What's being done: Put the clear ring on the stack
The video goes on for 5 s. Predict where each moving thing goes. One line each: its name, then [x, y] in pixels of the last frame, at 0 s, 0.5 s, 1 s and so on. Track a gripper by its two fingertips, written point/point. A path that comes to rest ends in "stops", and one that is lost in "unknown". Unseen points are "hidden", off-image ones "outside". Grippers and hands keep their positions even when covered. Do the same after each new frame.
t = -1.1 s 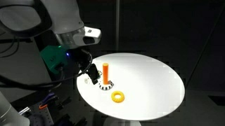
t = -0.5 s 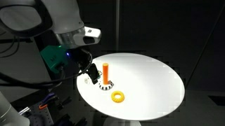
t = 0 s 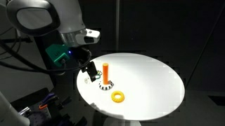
gripper: [93, 81]/[84, 73] [86, 77]/[80, 70] [83, 75]/[77, 68] [82, 75]/[77, 68] [81, 75]/[77, 68] [85, 75]/[81, 69] [89, 74]/[84, 70] [90, 75]/[85, 70] [90, 78]/[85, 73] [91, 80]/[86, 75] [92, 81]/[87, 76]

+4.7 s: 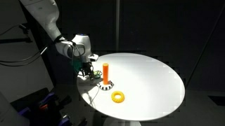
clear ring: [89, 80] [89, 80] [89, 80] [89, 79] [90, 75] [92, 68] [96, 62] [99, 60] [102, 61] [105, 64] [105, 68]
gripper: [91, 81]/[87, 76] [92, 81]/[87, 76] [92, 82]/[88, 77] [93, 82]/[88, 77] [93, 78]/[88, 73] [96, 70]/[91, 66] [99, 64]/[94, 59] [102, 62]/[98, 57] [105, 63]/[101, 58] [108, 67]/[104, 61] [107, 69]/[103, 64]

